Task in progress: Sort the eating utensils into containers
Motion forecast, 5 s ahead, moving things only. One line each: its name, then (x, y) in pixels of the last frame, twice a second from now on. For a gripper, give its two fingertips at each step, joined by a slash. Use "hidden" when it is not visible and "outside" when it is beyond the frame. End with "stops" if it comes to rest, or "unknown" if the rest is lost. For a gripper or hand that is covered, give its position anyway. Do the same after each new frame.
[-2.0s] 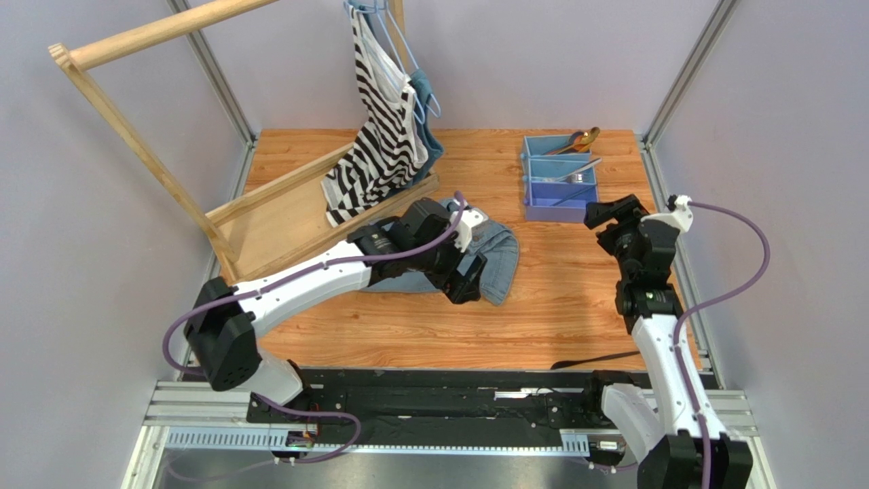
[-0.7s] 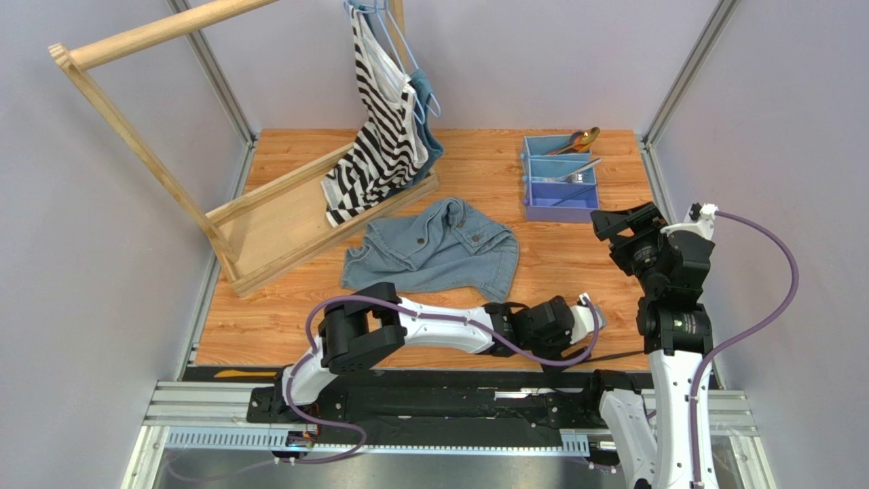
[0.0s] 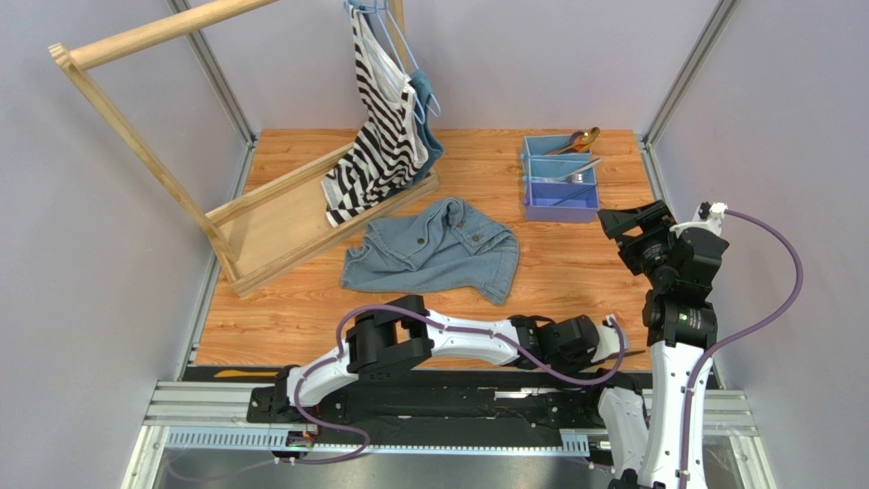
black knife: (595, 360) (595, 360) (573, 332) (521, 291) (527, 289) (530, 289) (531, 291) (513, 286) (496, 339) (492, 356) (491, 355)
robot's left gripper: (574, 356)/(578, 367) (580, 361)/(580, 361) (556, 332)/(556, 332) (511, 296)/(511, 296) (520, 275)/(540, 293) (523, 291)/(534, 300) (532, 293)/(532, 293) (516, 287)/(516, 287) (490, 262)/(490, 262) (475, 294)/(502, 318) (488, 342)/(505, 363)
robot's right gripper: (601, 212)/(617, 235) (604, 212)/(620, 235) (604, 214)/(619, 236) (594, 216)/(608, 236) (584, 225)/(599, 243) (592, 222)/(606, 243) (596, 221)/(610, 241) (590, 227)/(603, 245) (571, 239)/(579, 254) (566, 240)/(574, 255) (562, 247)/(571, 262)

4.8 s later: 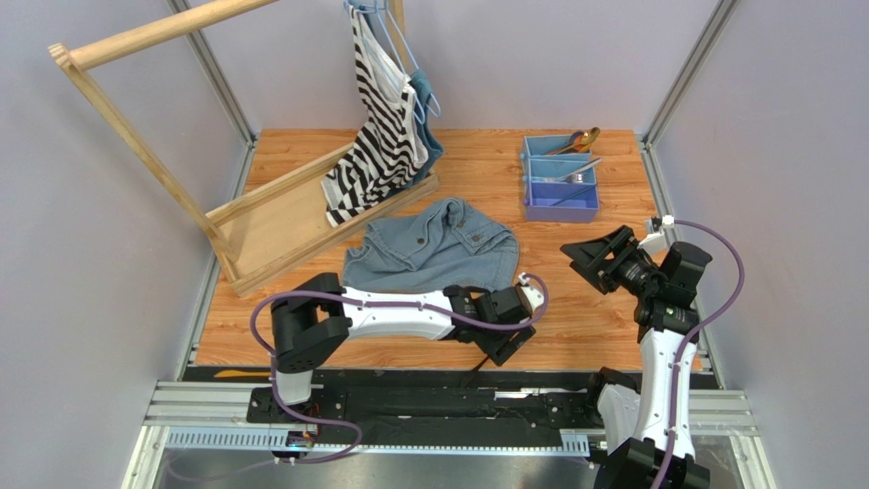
black knife: (492, 356) (491, 354) (482, 343) (474, 316) (475, 303) (478, 304) (479, 304) (482, 306) (488, 303) (519, 247) (554, 207)
robot's left gripper: (487, 332)/(506, 354) (492, 348)/(499, 356) (493, 347)/(493, 347) (478, 300)/(478, 300) (483, 296)/(483, 296) (483, 296)/(483, 296) (470, 286)/(494, 303) (452, 267)/(483, 285) (396, 257)/(428, 266) (390, 266)/(422, 278) (381, 266)/(411, 283)
robot's right gripper: (563, 246)/(571, 261) (562, 248)/(570, 263) (560, 253)/(568, 268) (555, 258)/(562, 271) (517, 261)/(523, 271) (496, 266)/(499, 269) (499, 265)/(499, 265) (505, 269)/(505, 269) (511, 267)/(511, 267) (550, 202)/(550, 202) (595, 186)/(595, 186)

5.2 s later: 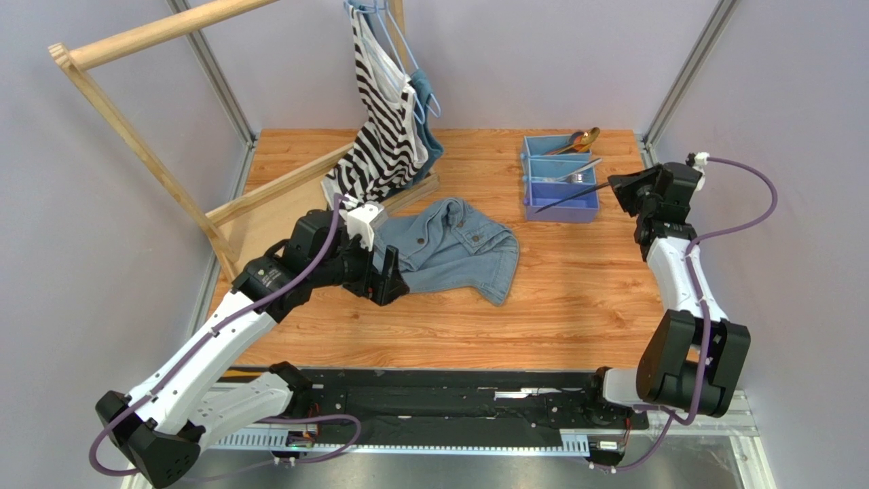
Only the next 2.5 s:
robot's right gripper: (612, 178)/(612, 179) (619, 173)/(619, 173) (606, 176)/(606, 176) (600, 180)/(601, 182) (600, 167)/(610, 186) (602, 154)/(616, 179)

